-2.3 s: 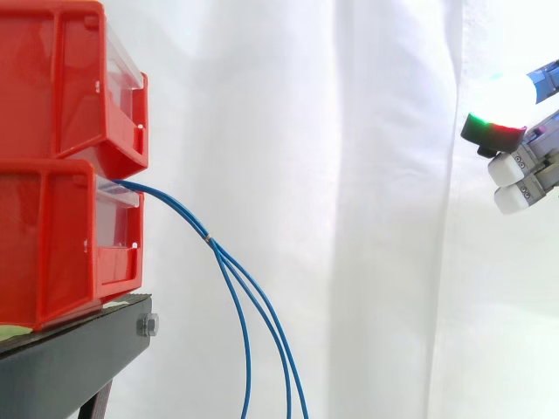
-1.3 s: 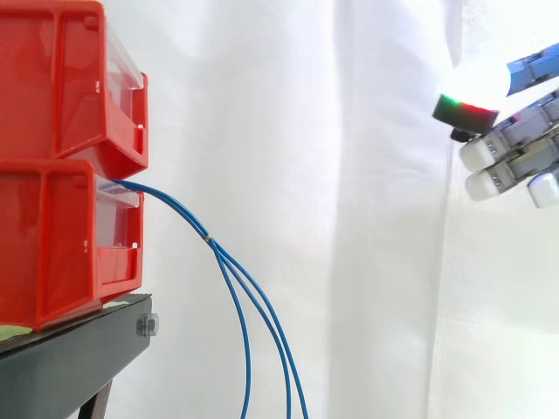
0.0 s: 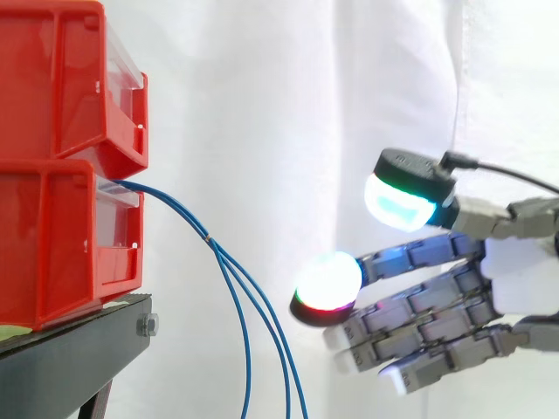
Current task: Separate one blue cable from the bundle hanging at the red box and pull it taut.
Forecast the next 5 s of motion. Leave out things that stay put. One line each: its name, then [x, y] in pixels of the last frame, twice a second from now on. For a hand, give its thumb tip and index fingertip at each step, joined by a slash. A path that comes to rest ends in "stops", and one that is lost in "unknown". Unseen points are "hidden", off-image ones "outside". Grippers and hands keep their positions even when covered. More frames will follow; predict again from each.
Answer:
blue cable: [246, 274] [246, 274] [246, 274] [250, 273] [253, 271] [259, 265] [273, 251] [327, 217] [319, 214] [323, 223] [320, 218]
blue cable: [224, 271] [224, 271] [224, 271] [231, 269] [237, 267] [242, 263] [251, 254] [294, 221] [296, 216] [303, 215] [293, 215]
blue cable: [238, 277] [238, 277] [238, 277] [242, 276] [246, 275] [252, 269] [265, 255] [315, 216] stops
small yellow tie: [208, 237] [208, 237] [208, 237] [210, 233] [212, 228] [211, 224] [213, 216] [234, 177] hidden [278, 193] hidden
five-fingered robot hand: [376, 199]/[304, 291] [293, 247]/[218, 343] [262, 252]/[187, 344] [245, 244]/[180, 319] [232, 226]/[177, 301] [227, 207]/[176, 289] [218, 205]/[175, 261] [239, 153]/[204, 221] [253, 175]/[220, 218] [252, 141]/[228, 222] [258, 176]/[232, 222]

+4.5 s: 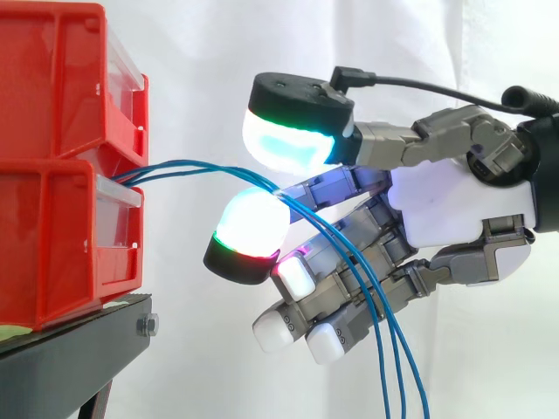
blue cable: [323, 223] [320, 218] [319, 218] [321, 217] [321, 218] [329, 214] [325, 215] [329, 216] [334, 217] [337, 217] [339, 218]
blue cable: [303, 215] [293, 215] [303, 213] [300, 217] [230, 229] [224, 239] [214, 239] [221, 241] [228, 244] stops
blue cable: [313, 221] [314, 218] [314, 218] [314, 216] [314, 215] [313, 209] [256, 240] [246, 243] [237, 245] [229, 247] [227, 250]
small yellow tie: [278, 193] hidden [329, 244] [324, 267] [234, 300] [227, 350] [204, 343] [222, 357] [239, 370] [252, 383] [249, 389]
five-fingered robot hand: [252, 141]/[228, 222] [258, 176]/[232, 222] [253, 157]/[232, 221] [256, 166]/[234, 222] [252, 128]/[238, 220] [252, 164]/[239, 220] [262, 179]/[239, 218] [259, 176]/[242, 219] [256, 172]/[244, 219] [254, 170]/[247, 221] [256, 173]/[250, 223]

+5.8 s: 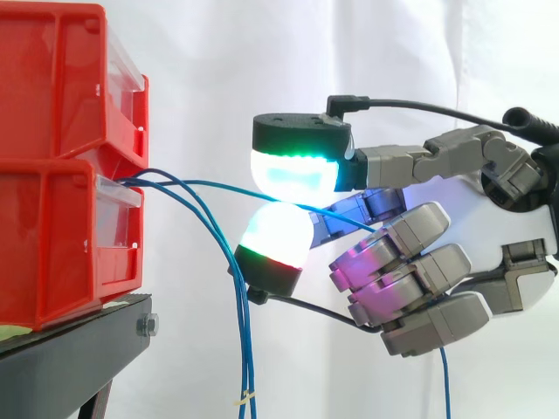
blue cable: [341, 218] [330, 251] [321, 271] [319, 276] stops
blue cable: [228, 247] [225, 246] [212, 253] stops
small yellow tie: [245, 398] [255, 415] hidden hidden hidden hidden hidden hidden hidden hidden hidden
five-fingered robot hand: [260, 177]/[254, 228] [274, 215]/[268, 268] [279, 237]/[269, 293] [281, 244]/[270, 301] stops

